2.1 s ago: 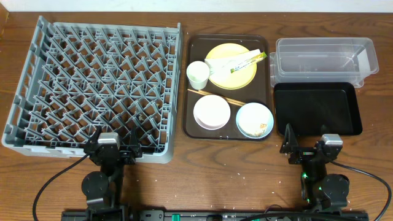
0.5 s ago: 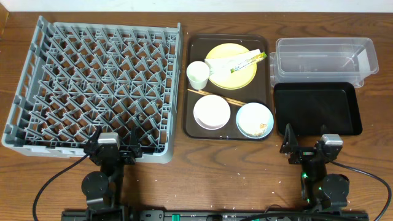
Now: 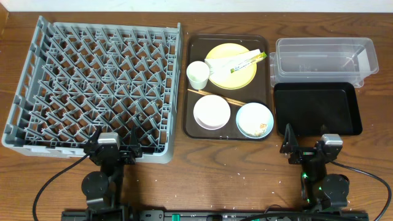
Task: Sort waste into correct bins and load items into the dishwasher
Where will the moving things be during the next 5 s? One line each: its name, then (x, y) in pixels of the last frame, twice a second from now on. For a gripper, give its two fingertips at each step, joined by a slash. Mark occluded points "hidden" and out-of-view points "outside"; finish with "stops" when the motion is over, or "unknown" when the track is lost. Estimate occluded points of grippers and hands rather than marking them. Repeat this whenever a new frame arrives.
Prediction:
white paper napkin: (231, 63) (231, 63) (231, 63) (231, 63) (231, 63) (231, 63) (230, 65) (229, 68) (249, 63) (284, 54) (306, 53)
robot's right gripper: (289, 124)/(321, 126) (292, 121)/(325, 121) (288, 107)/(323, 102) (275, 59)/(307, 57) (251, 39)/(274, 39) (226, 51)/(249, 63) (228, 50)/(251, 65) (231, 62)/(246, 72) (238, 66)/(238, 66) (286, 31)/(286, 31) (326, 57)/(326, 57)

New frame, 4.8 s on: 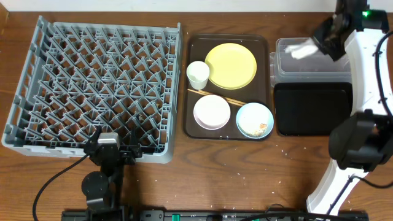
white paper napkin: (305, 48) (308, 59) (308, 63) stops
green and yellow wrapper: hidden (325, 69) (330, 76) stops
light blue bowl: (254, 120) (254, 120) (254, 120) (254, 120) (254, 120) (255, 119) (265, 109) (289, 105) (313, 100) (327, 98) (325, 99)
rice food scraps: (255, 124) (255, 124) (255, 124) (255, 124) (255, 124) (256, 123) (265, 114) (287, 117) (309, 121) (322, 122) (323, 122)
robot's right gripper: (322, 47)/(322, 47) (321, 47)/(333, 62) (294, 47)/(315, 60) (234, 102)/(253, 98) (233, 130)/(244, 124) (240, 128)/(240, 128) (249, 111)/(249, 111) (286, 98)/(286, 98) (310, 100)/(310, 100) (327, 92)/(327, 92) (328, 90)/(328, 90)

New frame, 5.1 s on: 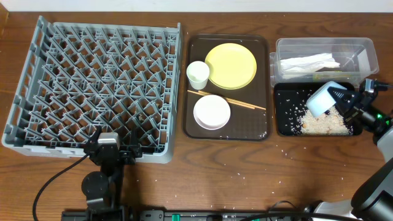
light blue bowl: (325, 99) (306, 93) (263, 99) (257, 113) (252, 116) (250, 116) stops
white cup: (198, 74) (198, 74) (198, 74) (198, 74) (198, 74) (198, 74) (198, 74) (198, 74) (200, 74) (202, 65) (202, 41)
robot's left gripper: (102, 128)/(133, 126) (102, 128)/(133, 126) (102, 128)/(133, 126) (102, 128)/(133, 126) (102, 128)/(133, 126) (102, 128)/(133, 126) (110, 130)/(138, 127) (109, 111)/(138, 103) (118, 110)/(143, 100) (127, 104)/(151, 95) (164, 84)/(169, 78)
robot's right gripper: (329, 89)/(329, 89) (305, 84)/(305, 84) (252, 93)/(252, 93) (237, 113)/(237, 113) (236, 121)/(239, 120) (224, 113)/(241, 111) (213, 74)/(234, 72) (203, 63)/(220, 63) (205, 74)/(209, 74) (212, 68)/(212, 68) (201, 44)/(201, 44)

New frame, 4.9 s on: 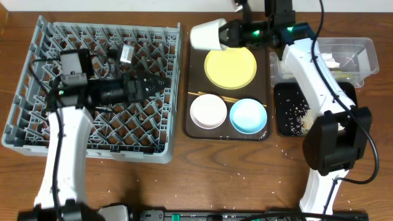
white cup: (209, 35) (176, 63) (171, 66) (167, 71) (166, 74) (166, 73) (166, 71) (165, 70) (167, 68) (164, 68) (150, 89)
robot's left gripper: (162, 85)/(169, 79) (166, 83)/(168, 78) (166, 82)/(168, 78) (165, 82)/(168, 77) (165, 80)/(166, 78) (165, 78)/(166, 77) (165, 75)/(165, 72) (164, 73)/(165, 71) (165, 73)/(165, 71) (161, 72)/(165, 67) (134, 100)/(150, 90)
robot's right gripper: (208, 38)/(208, 38) (175, 63)/(175, 63) (170, 67)/(170, 67) (163, 75)/(163, 75) (162, 76)/(163, 76) (163, 76)/(163, 76) (163, 74)/(163, 74) (160, 77)/(162, 76) (165, 71)/(173, 69) (210, 42)/(219, 44) (223, 52)/(244, 53)

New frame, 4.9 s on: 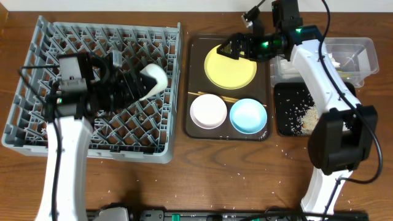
white cup: (152, 81) (142, 122) (146, 130) (150, 140) (151, 139) hidden hidden hidden hidden hidden hidden
pale pink bowl: (208, 111) (208, 111) (208, 111) (208, 111) (208, 111) (208, 111) (208, 111) (210, 111) (214, 110) (185, 97) (136, 87)
robot's left gripper: (140, 93)/(153, 83) (126, 134)/(147, 124) (132, 136)/(152, 128) (139, 144)/(162, 137) (138, 135)/(164, 126) (176, 117)/(200, 112) (189, 122)/(205, 115) (196, 121)/(201, 119) (199, 113)/(200, 113) (163, 92)/(164, 92) (127, 86)/(128, 86)
robot's right gripper: (219, 51)/(238, 54) (224, 54)/(249, 52) (225, 55)/(250, 53) (226, 57)/(251, 55) (226, 57)/(252, 55) (243, 51)/(269, 51) (254, 52)/(282, 54) stops

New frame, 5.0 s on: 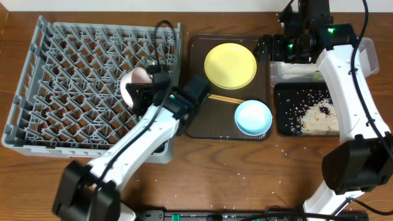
pale pink bowl: (136, 87) (136, 92) (136, 94) (136, 96) (135, 96) (135, 96) (132, 101) (132, 103) (138, 102) (144, 101) (152, 98)
robot's left gripper: (127, 86)/(128, 86) (129, 88)/(130, 88) (128, 88)/(129, 88) (127, 93)/(128, 93) (127, 92)/(128, 92) (128, 92)/(128, 92) (128, 92)/(128, 92) (130, 91)/(130, 92) (132, 89)/(132, 89) (143, 89)/(149, 92) (149, 83)/(164, 86)

